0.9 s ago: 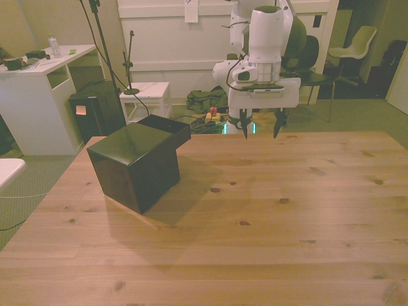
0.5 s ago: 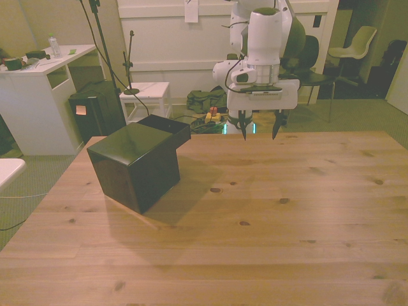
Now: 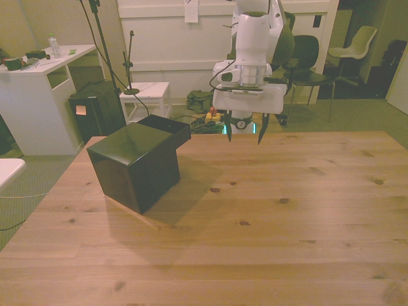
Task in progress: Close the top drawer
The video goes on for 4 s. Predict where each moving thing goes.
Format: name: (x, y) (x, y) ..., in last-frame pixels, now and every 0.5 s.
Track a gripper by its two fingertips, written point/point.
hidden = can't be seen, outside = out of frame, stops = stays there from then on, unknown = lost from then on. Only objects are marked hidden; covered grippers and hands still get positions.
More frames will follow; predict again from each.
black top drawer: (152, 136) (152, 136) (152, 136) (152, 136) (152, 136) (146, 141) (139, 145) (135, 148) hidden
gripper: (233, 138)/(259, 140) (203, 136)/(226, 141) (197, 137)/(219, 144) (194, 135)/(211, 141) (190, 134)/(196, 137) (184, 135)/(185, 135) (175, 138)/(175, 138) (169, 138)/(169, 138) (166, 138)/(166, 138)

